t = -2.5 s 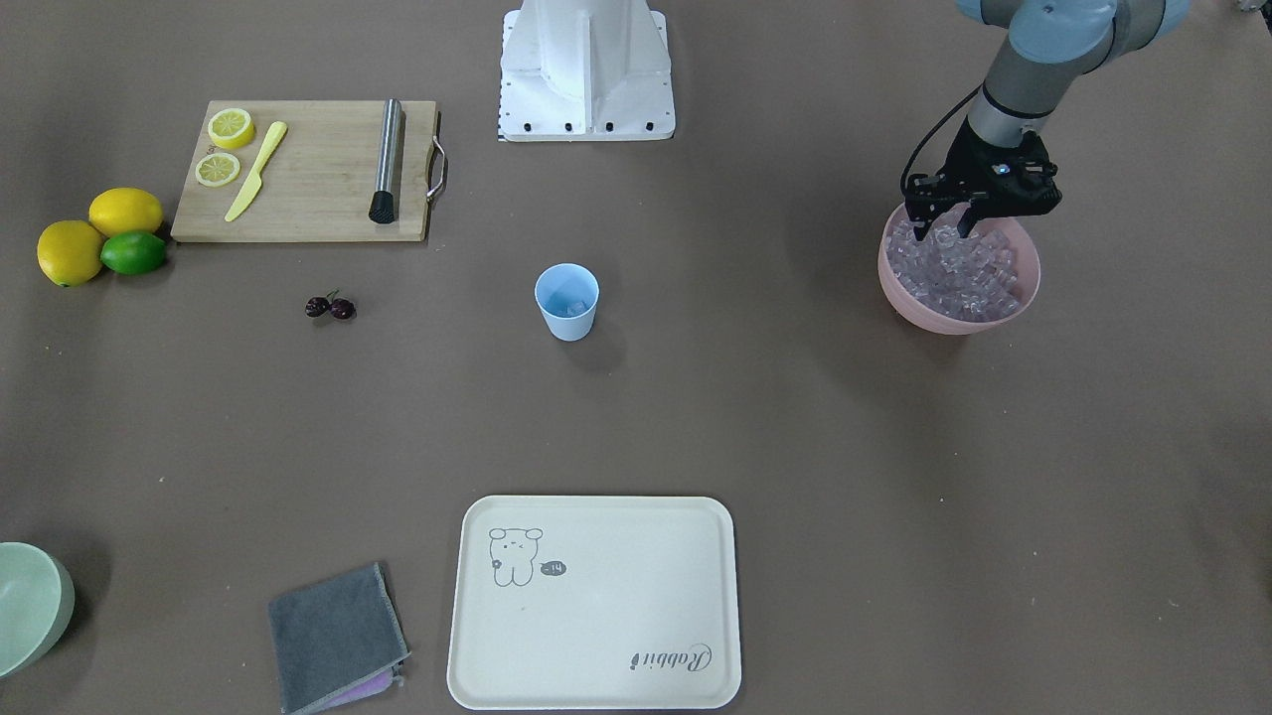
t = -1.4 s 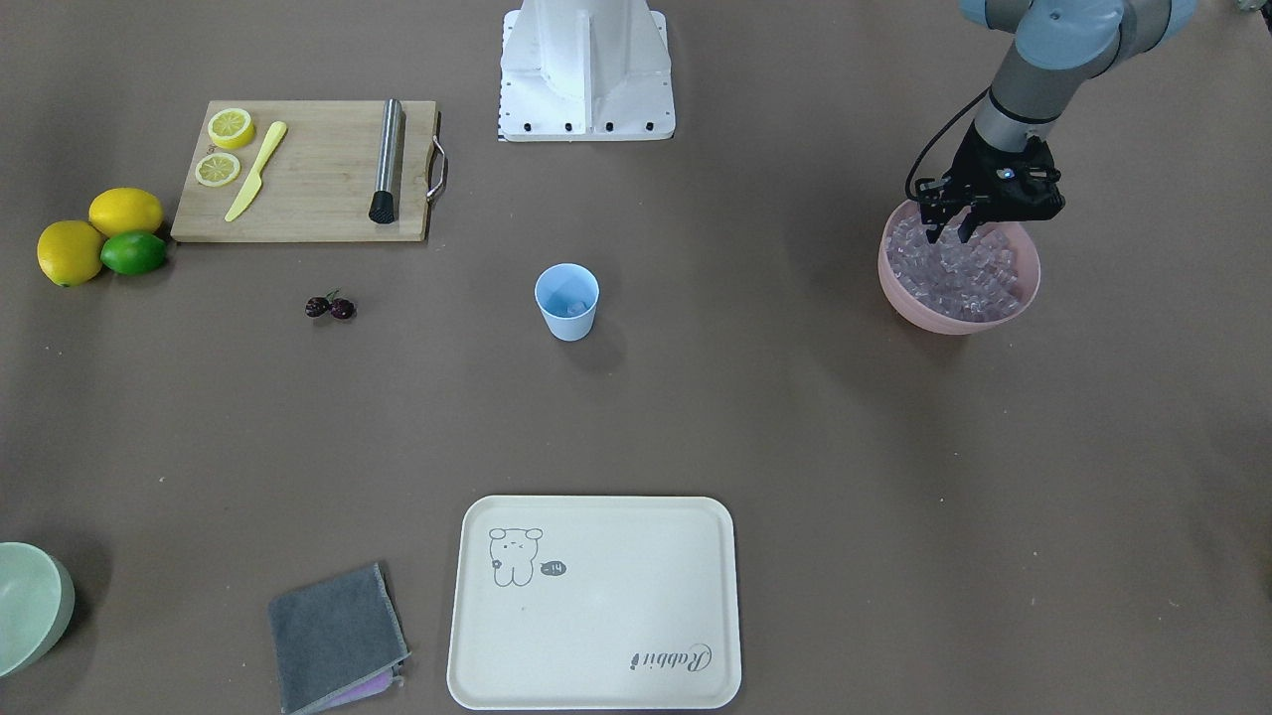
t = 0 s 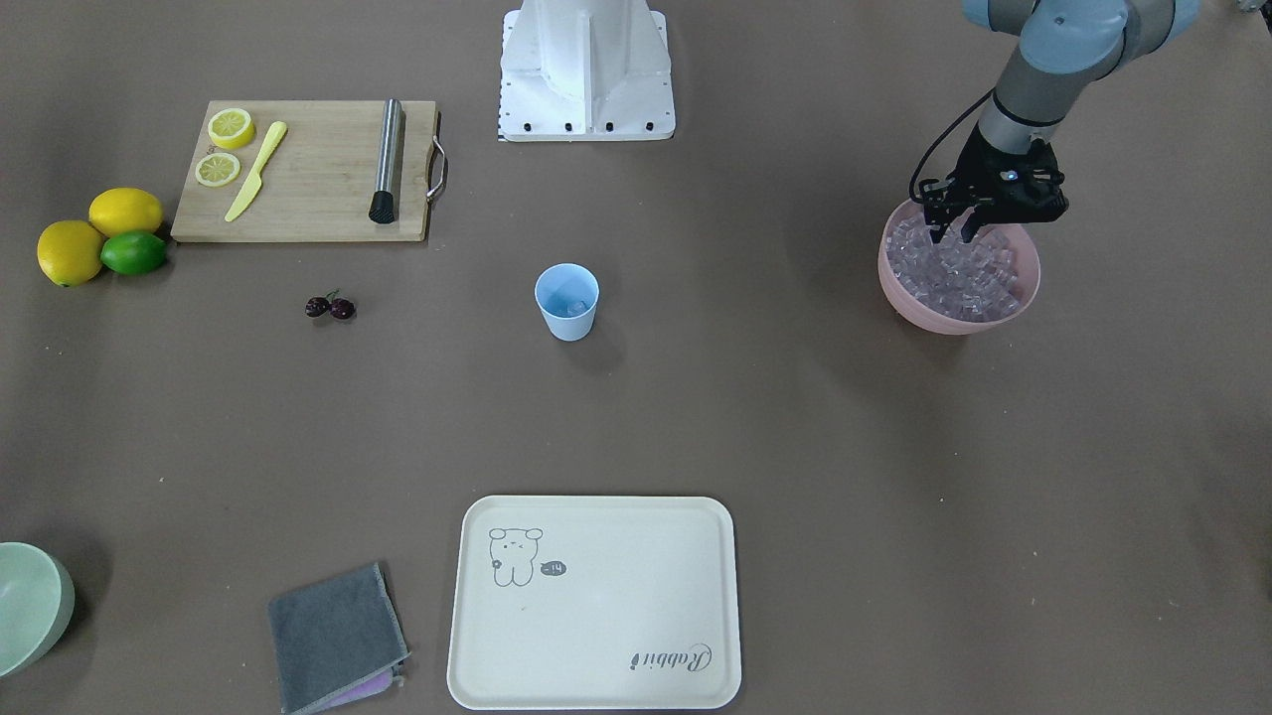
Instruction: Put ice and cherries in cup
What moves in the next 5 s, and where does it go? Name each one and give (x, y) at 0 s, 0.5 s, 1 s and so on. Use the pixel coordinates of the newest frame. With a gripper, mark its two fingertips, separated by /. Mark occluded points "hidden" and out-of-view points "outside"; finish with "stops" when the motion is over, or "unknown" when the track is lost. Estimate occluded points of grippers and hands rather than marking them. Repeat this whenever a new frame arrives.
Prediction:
clear ice cube: (948, 236) (948, 236) (948, 236) (951, 235) (960, 237) (853, 244) (730, 251) (625, 257) (575, 270) (575, 283) (571, 289)
robot's left gripper: (964, 239)/(935, 240) (962, 242)/(933, 243) (957, 243)/(935, 244) (956, 240)/(938, 240) (971, 239)/(952, 239) (905, 265)/(885, 261) (725, 249)/(704, 244) (602, 250)/(582, 246) (585, 277)/(565, 274) (584, 281)/(564, 279) (580, 271)/(553, 267)

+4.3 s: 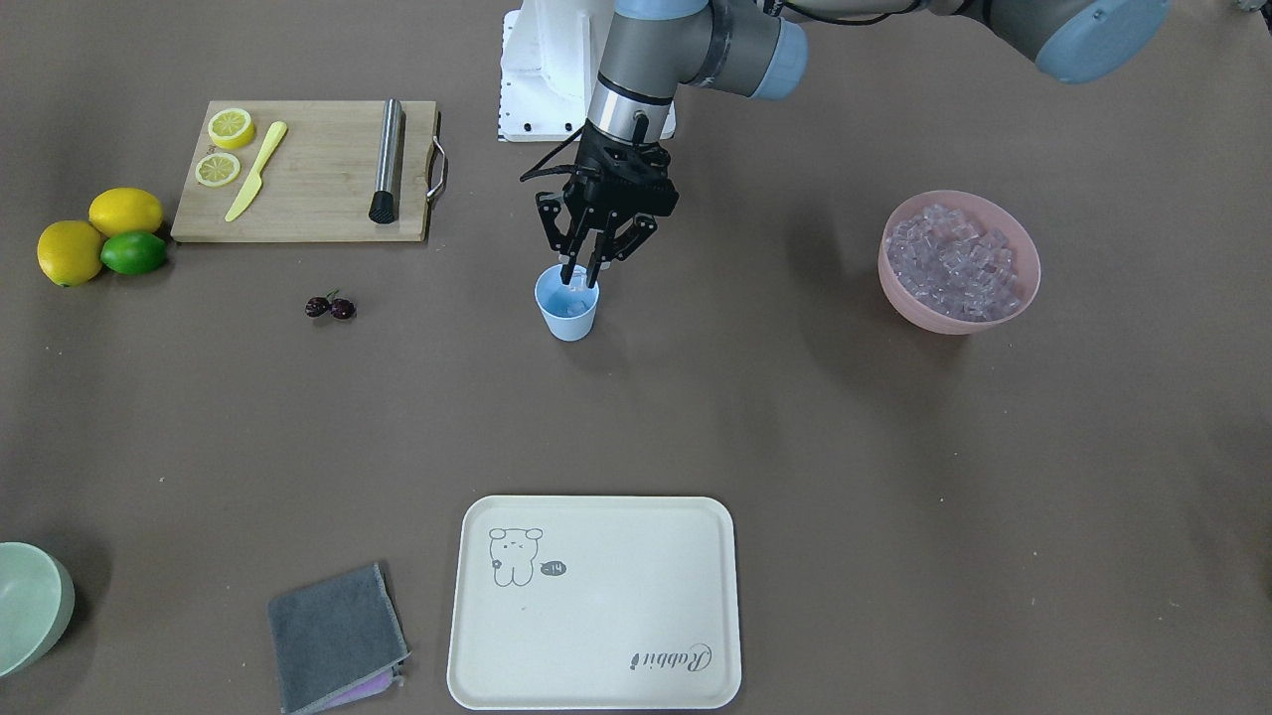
robot's left gripper: (587, 284)/(567, 281) (579, 275)/(558, 271) (607, 278)/(544, 265) (718, 317)/(637, 304) (986, 364)/(896, 359) (1195, 341)/(1092, 341) (1224, 326)/(1119, 327) stops
robot's right gripper: outside outside outside outside (155, 254)/(62, 279) (363, 252)/(289, 285) (383, 263)/(326, 310) (361, 275)/(309, 325) (353, 287)/(300, 335) (350, 294)/(298, 340) (343, 303)/(307, 334)

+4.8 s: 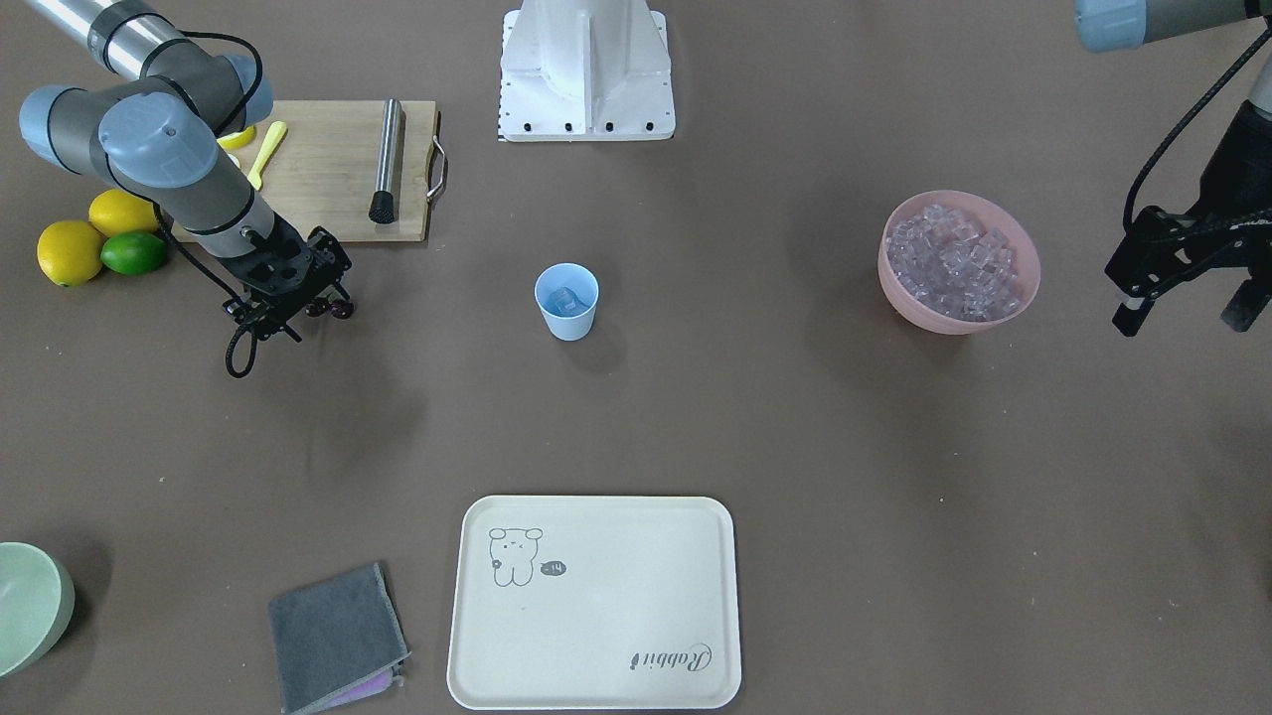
dark red cherries: (330, 306) (330, 306) (330, 306) (331, 307) (332, 308) (333, 309) (350, 314) (397, 316) (464, 305) (511, 291) (550, 276)
robot's left gripper: (1230, 327)/(1126, 330) (1231, 327)/(1128, 331) (1235, 329)/(1132, 334) (1238, 330)/(1135, 334) (1239, 330)/(1136, 335) (1251, 332)/(1147, 338) (1252, 333)/(1149, 340) (1251, 335)/(1149, 342) (1251, 341)/(1150, 349) (1256, 344)/(1155, 353) outside/(1179, 349)
robot's right gripper: (346, 299)/(302, 337) (341, 302)/(307, 332) (343, 297)/(308, 329) (343, 295)/(309, 325) (338, 298)/(312, 322) (335, 302)/(323, 313) (351, 296)/(339, 307) (395, 298)/(382, 309) (463, 284)/(449, 296) (543, 248)/(530, 261) (586, 234)/(574, 246)

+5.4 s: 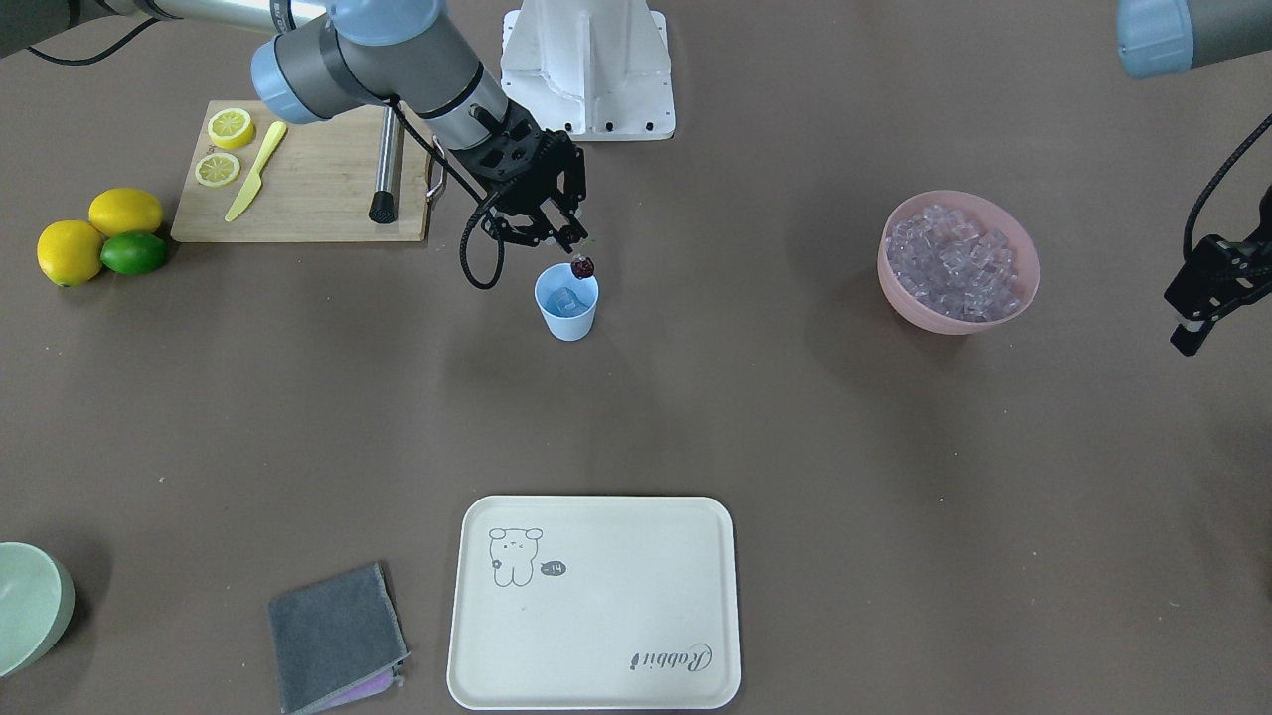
dark red cherries: (580, 264) (572, 281) (566, 294) (566, 300) stops
robot's left gripper: outside/(1187, 348) outside/(1189, 349) outside/(1191, 351) outside/(1191, 354) outside/(1178, 344) outside/(1207, 365) outside/(1244, 346) outside outside outside outside
robot's right gripper: (584, 240)/(572, 252) (575, 259)/(563, 269) (572, 270)/(558, 281) (588, 250)/(538, 290) (514, 275)/(447, 319) (300, 320)/(218, 353) outside outside outside outside outside

